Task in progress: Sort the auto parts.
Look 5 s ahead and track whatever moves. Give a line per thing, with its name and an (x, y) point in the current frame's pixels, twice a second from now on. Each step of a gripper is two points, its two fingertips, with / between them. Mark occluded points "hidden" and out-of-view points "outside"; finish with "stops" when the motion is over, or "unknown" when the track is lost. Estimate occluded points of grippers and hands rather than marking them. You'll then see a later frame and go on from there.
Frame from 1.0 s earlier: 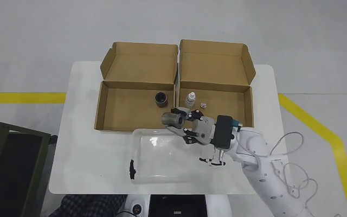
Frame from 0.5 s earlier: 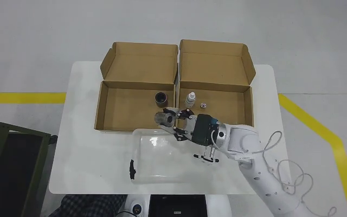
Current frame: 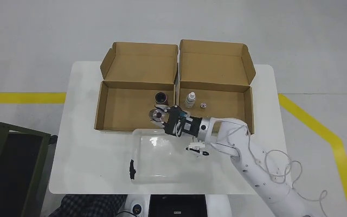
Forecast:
robot gripper: (151, 121)/(155, 107) (150, 116)/(152, 103) (153, 116)/(156, 104) (155, 119)/(158, 108) (155, 121)/(157, 110) (155, 122)/(157, 110) (154, 124)/(157, 105) (155, 120)/(159, 99) (164, 123)/(172, 104) (198, 132)/(217, 106) (220, 134)/(250, 106)

